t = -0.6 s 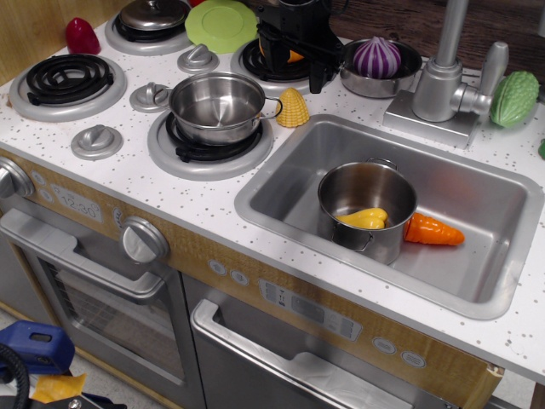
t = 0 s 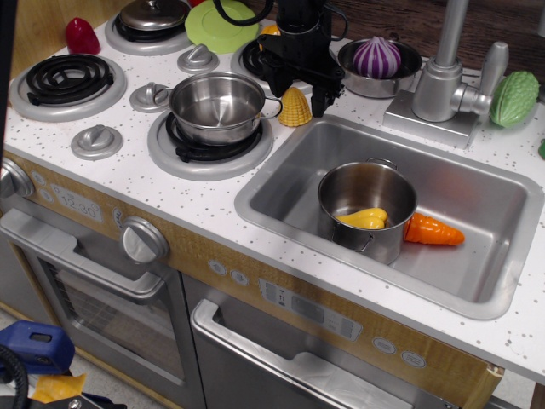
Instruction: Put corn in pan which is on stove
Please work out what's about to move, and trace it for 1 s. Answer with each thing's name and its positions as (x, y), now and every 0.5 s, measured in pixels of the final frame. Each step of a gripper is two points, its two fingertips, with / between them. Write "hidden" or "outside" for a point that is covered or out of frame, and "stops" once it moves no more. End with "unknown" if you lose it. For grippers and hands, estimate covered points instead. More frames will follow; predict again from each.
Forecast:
yellow toy corn piece: (295, 107) (290, 102) (280, 74)
black robot gripper: (278, 95)/(318, 116) (275, 104)/(304, 117) (264, 73)/(293, 88)

